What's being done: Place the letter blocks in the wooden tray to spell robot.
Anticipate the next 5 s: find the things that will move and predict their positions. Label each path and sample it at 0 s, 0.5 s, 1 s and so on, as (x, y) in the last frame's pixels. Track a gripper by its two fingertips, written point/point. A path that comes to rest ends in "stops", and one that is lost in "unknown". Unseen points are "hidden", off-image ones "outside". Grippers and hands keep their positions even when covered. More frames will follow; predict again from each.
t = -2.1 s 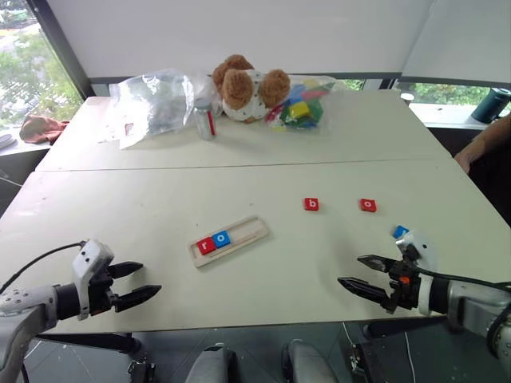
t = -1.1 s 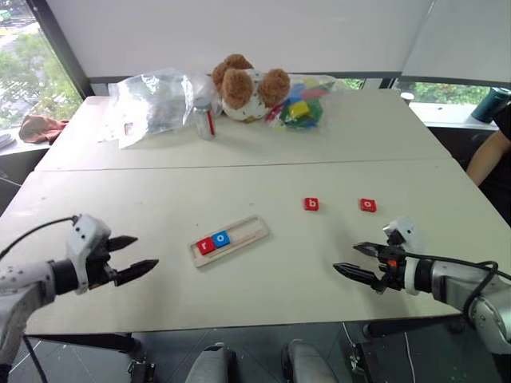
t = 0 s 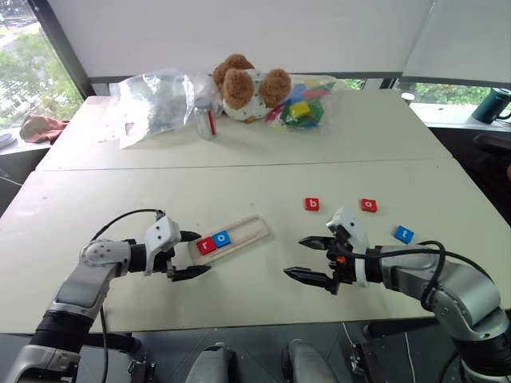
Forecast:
wooden tray: (229, 241) (244, 240) (270, 241) (269, 243) (274, 243) stops
red letter r block: (206, 246) (220, 242) (246, 237) (245, 239) (250, 239) stops
blue letter o block: (221, 239) (235, 238) (262, 237) (261, 239) (265, 239) stops
red letter b block: (311, 204) (314, 204) (312, 204) (306, 203) (311, 203) (321, 208) (359, 238) (359, 239) (360, 239) (359, 241) (322, 237)
left gripper: (202, 236)/(212, 267) (217, 232)/(223, 260) (237, 225)/(238, 255) (220, 222)/(220, 255) (202, 212)/(210, 247) (214, 213)/(222, 249) (234, 216)/(237, 254) (230, 214)/(232, 251) (221, 209)/(225, 244) (213, 205)/(219, 239) (211, 210)/(218, 244)
right gripper: (298, 242)/(283, 271) (321, 233)/(302, 257) (357, 211)/(330, 225) (339, 201)/(310, 207) (323, 203)/(298, 205) (329, 208)/(314, 210) (370, 233)/(350, 234) (381, 214)/(354, 216) (370, 224)/(354, 236) (359, 234)/(354, 250) (322, 229)/(319, 246)

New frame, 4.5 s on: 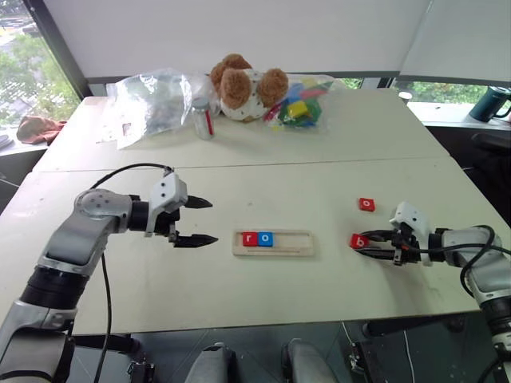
red letter b block: (359, 241) (322, 237) (291, 235) (282, 236) (275, 238) stops
left gripper: (213, 205)/(219, 239) (211, 210)/(218, 244) (209, 215)/(217, 248) (209, 215)/(218, 248) (209, 215)/(219, 248) (210, 215)/(220, 247) (211, 214)/(220, 246) (211, 214)/(221, 245) (215, 213)/(224, 245) (225, 211)/(233, 244) (234, 209)/(242, 243)
right gripper: (359, 234)/(354, 250) (322, 229)/(319, 246) (290, 226)/(290, 243) (281, 227)/(281, 245) (274, 228)/(274, 247) (272, 226)/(272, 245) (274, 217)/(272, 240) (275, 207)/(271, 234) (287, 194)/(280, 221) (327, 197)/(314, 211) (367, 200)/(348, 200)

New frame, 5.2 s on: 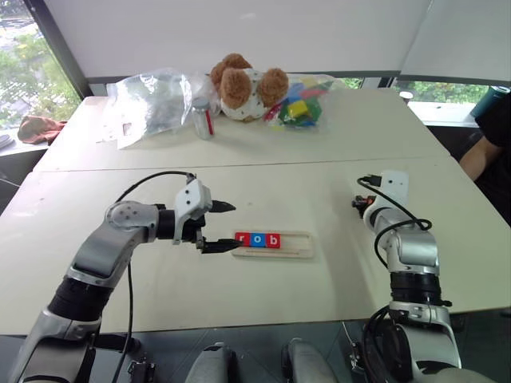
red letter o block: (366, 203) (356, 228) (349, 241) (348, 243) (349, 244) (342, 241) (312, 235) (293, 237) (289, 240) stops
left gripper: (236, 208)/(244, 243) (235, 208)/(242, 241) (233, 207)/(240, 240) (235, 216)/(238, 254) (233, 224)/(236, 263) (226, 225)/(231, 262) (222, 223)/(228, 258) (223, 224)/(230, 259) (226, 223)/(233, 258) (228, 223)/(236, 258) (229, 221)/(237, 256)
right gripper: (374, 201)/(357, 199) (364, 227)/(344, 225) (369, 224)/(343, 222) (362, 226)/(345, 245) (352, 228)/(347, 260) (342, 228)/(340, 251) (312, 227)/(311, 244) (293, 228)/(293, 246) (288, 230)/(288, 248) (283, 228)/(285, 254) (285, 219)/(288, 254)

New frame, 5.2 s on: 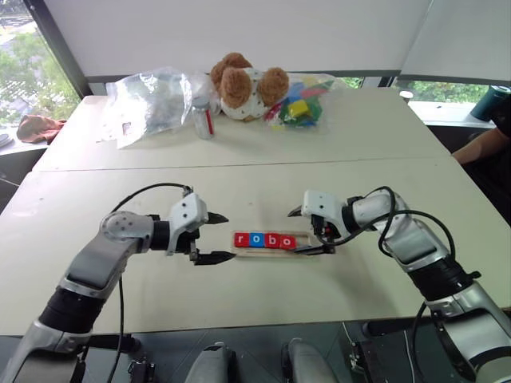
blue letter t block: hidden hidden (404, 234) (401, 232) (395, 229) (364, 216) (324, 230) (326, 228) (327, 228) (322, 231) (307, 238)
left gripper: (229, 220)/(237, 255) (229, 220)/(237, 255) (238, 218)/(246, 254) (260, 217)/(266, 253) (257, 218)/(264, 254) (255, 217)/(261, 253) (252, 215)/(259, 251) (230, 211)/(235, 245) (213, 219)/(217, 255) (211, 219)/(217, 255) (215, 216)/(221, 251)
right gripper: (287, 215)/(291, 251) (283, 211)/(279, 244) (351, 184)/(329, 206) (411, 233)/(381, 231) (402, 231)/(384, 225) (374, 217)/(355, 215) (339, 227)/(313, 227) (357, 209)/(337, 232) (330, 215)/(327, 244) (321, 223)/(321, 240) (307, 229)/(311, 247)

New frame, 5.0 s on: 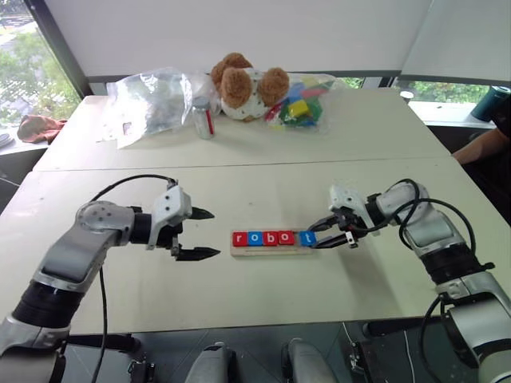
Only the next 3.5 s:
red letter r block: (240, 239) (240, 239) (240, 239) (238, 239) (237, 239) (235, 235) (234, 232) (234, 230)
blue letter t block: (307, 238) (303, 235) (299, 236) (298, 236) (297, 237) (295, 238) (294, 241) (293, 243)
right gripper: (307, 229)/(311, 247) (303, 227)/(307, 243) (299, 228)/(302, 244) (297, 216)/(298, 237) (295, 204)/(294, 230) (292, 196)/(291, 227) (291, 200)/(290, 231) (291, 202)/(290, 234)

